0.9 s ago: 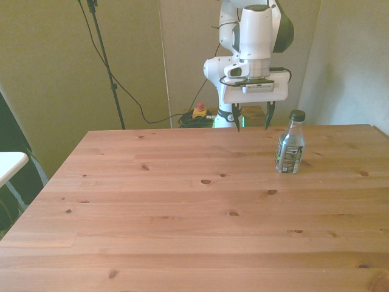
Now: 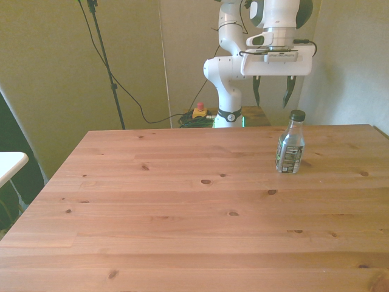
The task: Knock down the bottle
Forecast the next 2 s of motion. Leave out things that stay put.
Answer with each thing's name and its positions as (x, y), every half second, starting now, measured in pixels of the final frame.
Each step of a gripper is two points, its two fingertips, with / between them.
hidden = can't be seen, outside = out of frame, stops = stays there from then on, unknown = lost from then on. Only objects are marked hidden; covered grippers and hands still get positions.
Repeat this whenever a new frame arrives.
clear plastic bottle with dark cap: (291, 146) (291, 146) (291, 146) (293, 150) (307, 162)
robot gripper: (258, 107)/(284, 108) (273, 110)/(287, 110) (283, 115)/(287, 115) (291, 129)/(293, 129) (304, 146)/(306, 146)

